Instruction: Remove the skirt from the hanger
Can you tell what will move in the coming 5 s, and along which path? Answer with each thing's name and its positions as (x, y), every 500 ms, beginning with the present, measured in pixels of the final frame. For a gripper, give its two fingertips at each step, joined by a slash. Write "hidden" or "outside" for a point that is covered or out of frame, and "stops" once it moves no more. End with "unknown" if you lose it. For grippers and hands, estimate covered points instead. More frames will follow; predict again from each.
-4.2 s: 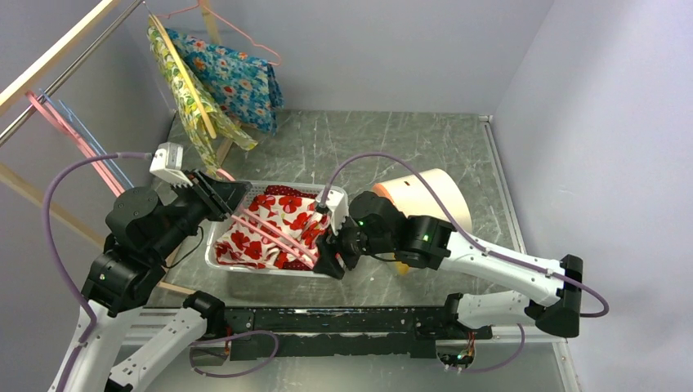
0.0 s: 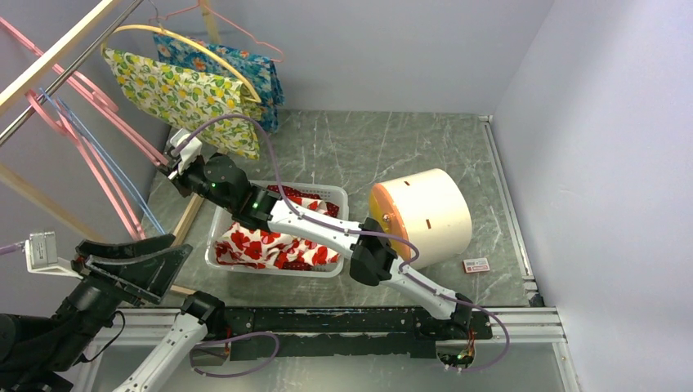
pink plastic hanger: (84, 95) (129, 114) (198, 120) (291, 103) (348, 91) (362, 90) (390, 86) (381, 87) (373, 89) (378, 90) (375, 95)
pink plastic hanger: (93, 165) (94, 165) (101, 158) (118, 138) (127, 129) (122, 129) (106, 137) (102, 139) (103, 137) (103, 137) (115, 139)
robot's left gripper: (174, 234)/(190, 242) (178, 237)/(197, 241) (199, 245)/(222, 243) (257, 230)/(279, 228) (278, 218)/(301, 216) (289, 218)/(315, 221) (297, 191)/(325, 199) (224, 186)/(235, 189) (183, 200)/(187, 200) (177, 209)/(179, 210) (183, 206)/(186, 206)
robot's right gripper: (159, 168)/(159, 167) (198, 185)/(199, 184) (264, 197)/(265, 196) (349, 171)/(350, 170) (379, 169)/(379, 169) (390, 171)/(390, 171) (414, 170)/(415, 170) (400, 177)/(401, 176) stops

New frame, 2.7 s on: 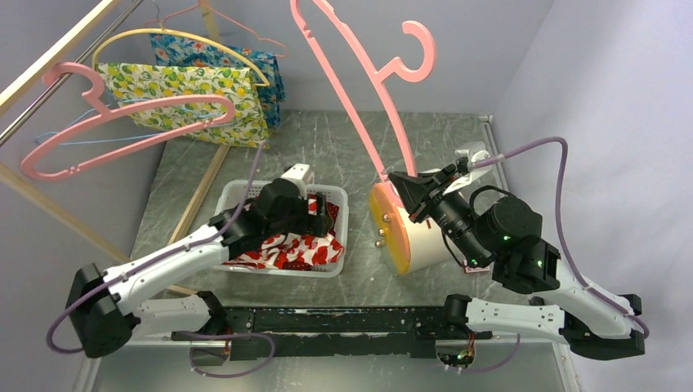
pink plastic hanger: (368, 89) (400, 85) (372, 89) (374, 89) (380, 91) (370, 96) (354, 102) (339, 108) (322, 110) (322, 106) (328, 109)
lemon-print skirt: (189, 103) (186, 102) (189, 103) (187, 103) (189, 102) (203, 105) (221, 109) (239, 112) (232, 108) (238, 110) (233, 106)
curved wooden hanger: (182, 53) (179, 53) (182, 53) (179, 53) (181, 53) (197, 56) (217, 59) (237, 63) (231, 61) stops
white plastic basket: (277, 228) (277, 228) (277, 228) (277, 228) (277, 228) (285, 233) (295, 239) (306, 245) (306, 246) (316, 252) (319, 254)
red poppy-print skirt: (278, 232) (278, 232) (278, 232) (278, 232) (278, 232) (286, 237) (297, 244) (307, 251) (307, 251) (318, 256) (322, 258)
wooden clothes rack: (106, 135) (106, 135) (106, 135) (106, 135) (106, 135) (123, 138) (145, 142) (167, 146) stops
pink plastic hanger: (121, 128) (100, 141) (103, 139) (103, 137) (103, 138) (123, 140) (150, 141) (177, 143) (179, 165) (156, 166) (157, 175)
robot's left gripper: (303, 216)/(330, 222) (278, 180)/(300, 186) (204, 194)/(212, 196) (176, 206)/(180, 207) (175, 210)/(177, 211) (193, 204)/(195, 204) (221, 206)/(223, 206) (209, 202)/(235, 207) (220, 201)/(243, 210) (234, 198)/(255, 213) (257, 194)/(277, 210)
robot's right gripper: (393, 171)/(394, 171) (412, 171)/(413, 171) (398, 178)/(399, 178) (400, 180)/(401, 180) (404, 181)/(404, 181) (401, 182)/(401, 182) (388, 183)/(388, 183) (378, 184)/(378, 183) (366, 183)/(366, 183) (366, 181)/(367, 180) (371, 179)/(372, 179)

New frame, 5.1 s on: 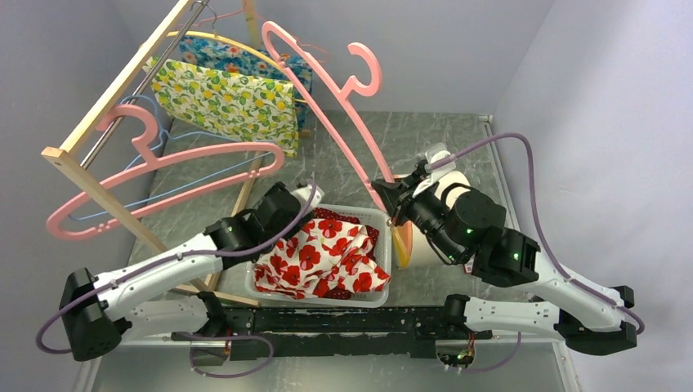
pink plastic hanger: (330, 110) (295, 139) (247, 155) (207, 126) (191, 115) (169, 106) (146, 95) (134, 101) (129, 108) (161, 115) (152, 117)
lemon-print skirt: (230, 104) (232, 105) (231, 105) (236, 108) (233, 109) (231, 110) (222, 108) (211, 105) (226, 101) (221, 110) (229, 109)
curved wooden hanger: (228, 60) (232, 60) (232, 61) (238, 63) (236, 63) (234, 63) (223, 63) (213, 63) (227, 67) (213, 64) (227, 69)
wooden clothes rack: (168, 146) (168, 146) (168, 146) (168, 146) (167, 146) (165, 145) (149, 141) (142, 139) stops
pink plastic hanger: (160, 180) (154, 177) (151, 173) (167, 175) (167, 181) (163, 174) (143, 167) (125, 162) (128, 165) stops
robot's left gripper: (274, 199)/(292, 216) (327, 258)/(338, 283) (305, 243)/(325, 272) (290, 241)/(312, 268) (291, 242)/(314, 268) (290, 243)/(316, 267) (280, 244)/(306, 263) (275, 247)/(302, 265) (276, 247)/(302, 265) (287, 248)/(311, 269) (288, 248)/(312, 269)
robot's right gripper: (375, 179)/(376, 179) (368, 199)/(368, 198) (317, 200)/(318, 200) (285, 164)/(285, 164) (265, 148)/(265, 148) (248, 150)/(248, 149) (229, 142)/(229, 141) (212, 150)/(213, 149) (205, 164)/(206, 162) (256, 175)/(277, 151) (278, 143)/(304, 122)

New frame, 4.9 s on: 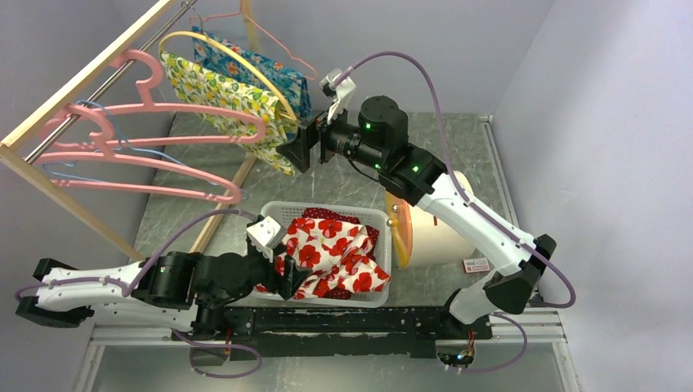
pink plastic hanger: (152, 117) (152, 119) (152, 121) (157, 119) (163, 117) (169, 117) stops
lemon-print skirt: (230, 109) (223, 108) (217, 106) (219, 107) (221, 108) (218, 104) (223, 107) (234, 118) (245, 128) (255, 138) (266, 148)
curved wooden hanger: (228, 69) (220, 66) (211, 63) (217, 67) (221, 71) (216, 65) (220, 70) (231, 82) (242, 95) (253, 107) (264, 119)
robot's left gripper: (288, 247)/(312, 269) (294, 252)/(316, 274) (293, 256)/(315, 278) (293, 257)/(315, 279) (296, 258)/(317, 279) (292, 256)/(314, 278) (293, 257)/(314, 278) (295, 258)/(317, 279) (297, 258)/(319, 279) (332, 237)/(358, 264) (339, 198)/(373, 220)
robot's right gripper: (277, 147)/(303, 125) (256, 116)/(280, 98) (247, 116)/(261, 104) (259, 108)/(286, 90) (243, 95)/(269, 81) (248, 102)/(260, 97) (243, 105)/(244, 104) (252, 98)/(252, 98) (283, 101)/(284, 101) (349, 109)/(349, 110) (368, 128)/(369, 128)

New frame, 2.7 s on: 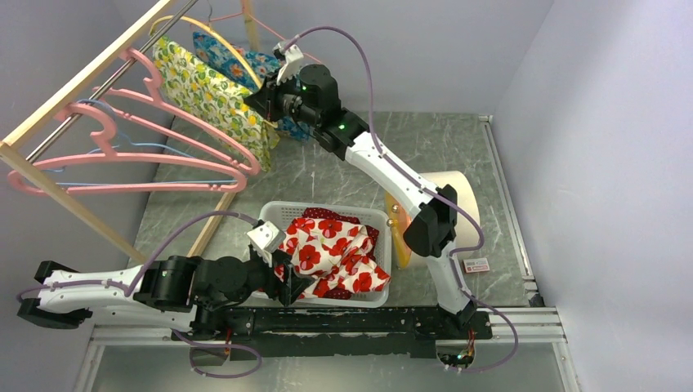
lemon-print skirt: (217, 102) (227, 112) (238, 122) (249, 132) (260, 143) (271, 153) (282, 163) (293, 173) (304, 183) (315, 193) (326, 204)
curved wooden hanger: (214, 63) (225, 75) (236, 88) (247, 100) (258, 113) (269, 125) (280, 137) (291, 150) (302, 162) (313, 175) (324, 187)
robot's left gripper: (292, 257)/(314, 278) (294, 258)/(316, 278) (295, 258)/(317, 279) (305, 252)/(327, 275) (340, 218)/(371, 245) (345, 183)/(381, 202) (357, 168)/(368, 172) (350, 167)/(350, 167) (351, 180)/(351, 180) (345, 207)/(346, 207) (341, 219)/(342, 219)
robot's right gripper: (247, 100)/(248, 99) (245, 106)/(246, 106) (257, 91)/(257, 91) (318, 103)/(318, 103) (361, 119)/(362, 119) (372, 132)/(372, 132) (373, 143)/(374, 143) (372, 150)/(374, 150) (368, 152)/(371, 151) (361, 161)/(365, 160) (358, 166)/(361, 166)

